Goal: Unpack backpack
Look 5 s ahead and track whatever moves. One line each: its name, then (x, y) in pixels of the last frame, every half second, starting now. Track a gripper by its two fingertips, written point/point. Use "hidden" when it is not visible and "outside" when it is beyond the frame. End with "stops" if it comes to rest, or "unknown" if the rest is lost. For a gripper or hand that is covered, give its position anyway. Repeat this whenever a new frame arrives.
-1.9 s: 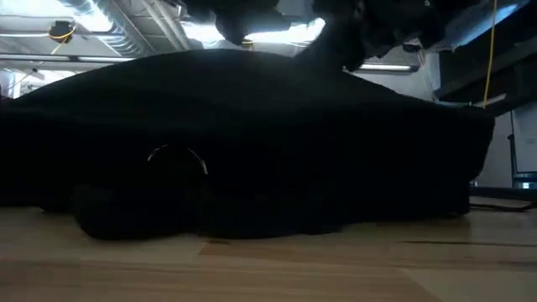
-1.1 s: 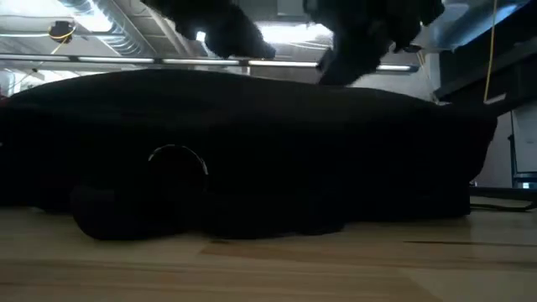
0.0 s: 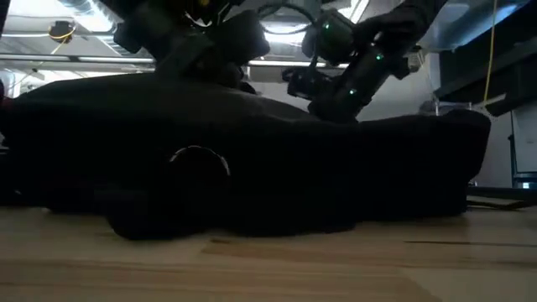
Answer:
black backpack: (250, 154) (248, 154) (231, 160) (227, 163) (229, 162) (235, 154) (236, 133) (231, 107) (223, 93) (226, 91) (229, 89)
left gripper: (264, 122)/(252, 126) (264, 120)/(256, 123) (248, 121)/(239, 123) (243, 122)/(235, 124) (241, 121)/(233, 124) (224, 108)/(216, 111) (202, 87)/(193, 90) (186, 69)/(178, 73) (165, 63)/(157, 67) (156, 65)/(148, 69) (147, 66)/(141, 71)
right gripper: (295, 143)/(306, 148) (298, 146)/(308, 150) (291, 133)/(303, 138) (291, 127)/(303, 132) (304, 126)/(316, 130) (330, 104)/(341, 107) (347, 60)/(356, 63) (352, 13)/(360, 16) outside outside outside

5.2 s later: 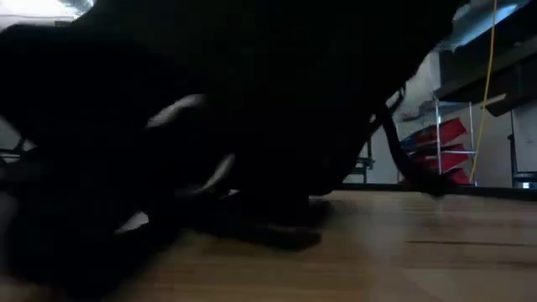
black backpack: (231, 88) (241, 80) (250, 71) (260, 63) (260, 46) (258, 46) (256, 46) (270, 88) (263, 101) (243, 100) (237, 104)
white mesh pouch with orange trim: hidden hidden hidden hidden hidden hidden hidden (273, 71) (258, 69) (241, 72) (234, 81)
left gripper: (143, 67)/(137, 72) (151, 74)/(146, 79) (159, 82)/(155, 87) (168, 89)/(164, 94) (172, 106)/(168, 111) (174, 111)/(170, 115) (176, 116)/(172, 120) (175, 113)/(171, 118) (192, 83)/(185, 94) (209, 47)/(201, 62) (196, 58)/(188, 72)
right gripper: outside outside outside outside outside outside outside outside outside (281, 13)/(289, 13) (251, 39)/(261, 39)

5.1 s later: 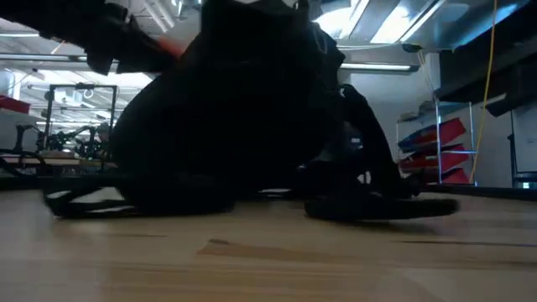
black backpack: (237, 105) (239, 102) (239, 102) (239, 101) (239, 101) (249, 109) (270, 113) (280, 113) (285, 120) (288, 143) (281, 160)
white mesh pouch with orange trim: (233, 82) (235, 82) (237, 79) (239, 75) (239, 74) (248, 77) (256, 71) (256, 71) (254, 60) (239, 28) (198, 13)
left gripper: (192, 62)/(185, 75) (179, 69)/(172, 82) (187, 55)/(180, 67) (196, 40)/(189, 52) (196, 36)/(192, 44) (198, 39)/(195, 45) (193, 39)/(189, 45) (192, 37)/(189, 43) (186, 30)/(184, 38) outside outside
right gripper: (243, 46)/(253, 46) (241, 48)/(251, 48) (251, 47)/(261, 47) (262, 46)/(272, 46) (265, 46)/(275, 46) (279, 55)/(289, 55) (306, 40)/(317, 40) (370, 49)/(381, 53) (357, 51)/(368, 54) (382, 114)/(393, 118) (365, 153)/(376, 157)

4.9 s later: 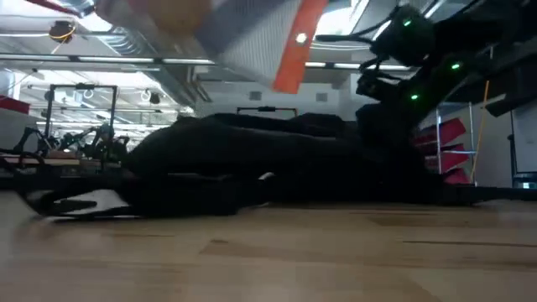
white mesh pouch with orange trim: (206, 4) (168, 50) (302, 84) (355, 107) (407, 130) (438, 156) (466, 172) (482, 176) (491, 185) (491, 200) (491, 200)
left gripper: outside outside outside outside (309, 50)/(305, 55) (345, 98)/(341, 105) (379, 109)/(371, 120) (369, 81)/(357, 97) (296, 76)/(284, 93) (235, 146)/(224, 150) (245, 154)/(235, 158)
right gripper: (367, 153)/(378, 156) (357, 155)/(368, 159) (354, 155)/(365, 159) (354, 155)/(365, 159) (354, 155)/(365, 159) (362, 72)/(373, 76) (366, 31)/(378, 41) (372, 65)/(390, 84) (397, 118)/(420, 136) (424, 77)/(445, 101) (321, 30)/(328, 13)

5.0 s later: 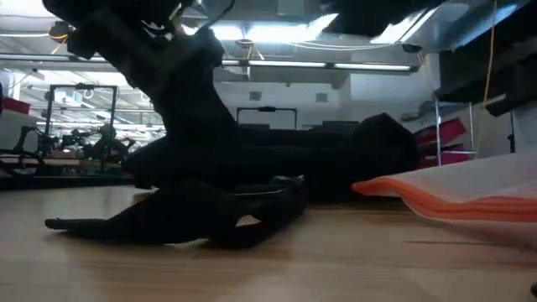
black backpack: (274, 163) (270, 164) (270, 164) (274, 163) (280, 157) (281, 156) (281, 156) (281, 156) (281, 155) (284, 150) (286, 146)
white mesh pouch with orange trim: (491, 200) (494, 197) (495, 197) (498, 198) (503, 199) stops
left gripper: (245, 154)/(235, 158) (235, 138)/(227, 142) (237, 86)/(227, 91) (232, 126)/(213, 130) (224, 149)/(213, 153) (222, 152)/(214, 155) (222, 152)/(214, 155) (222, 151)/(214, 155) (222, 151)/(214, 154) (273, 100)/(252, 121) (305, 51)/(275, 86)
right gripper: (321, 30)/(328, 13) (289, 108)/(296, 110) (314, 144)/(327, 146) (323, 142)/(340, 147) (320, 121)/(331, 125) (312, 120)/(322, 124) (310, 124)/(320, 128) (312, 128)/(321, 132) (314, 132)/(323, 136) (307, 108)/(316, 112) (305, 84)/(313, 88)

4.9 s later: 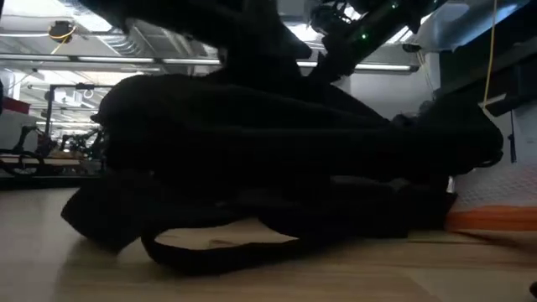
black backpack: (287, 145) (281, 150) (269, 145) (255, 138) (238, 130) (235, 131) (236, 139) (244, 149) (261, 154) (270, 151) (271, 143)
left gripper: (312, 53)/(284, 92) (266, 44)/(234, 55) (274, 81)/(242, 90) (275, 111)/(241, 118) (254, 112)/(218, 118) (231, 96)/(193, 103) (178, 101)/(154, 102) (175, 119)/(157, 122) (193, 119)/(180, 123) (198, 117)/(187, 122) (199, 117)/(188, 122)
right gripper: (304, 83)/(312, 87) (310, 85)/(318, 90) (294, 64)/(304, 69) (283, 44)/(293, 49) (288, 34)/(298, 39) (300, 39)/(310, 44) (320, 63)/(331, 67) (335, 124)/(349, 127) (329, 134)/(343, 137) (322, 105)/(333, 108) (318, 69)/(329, 73)

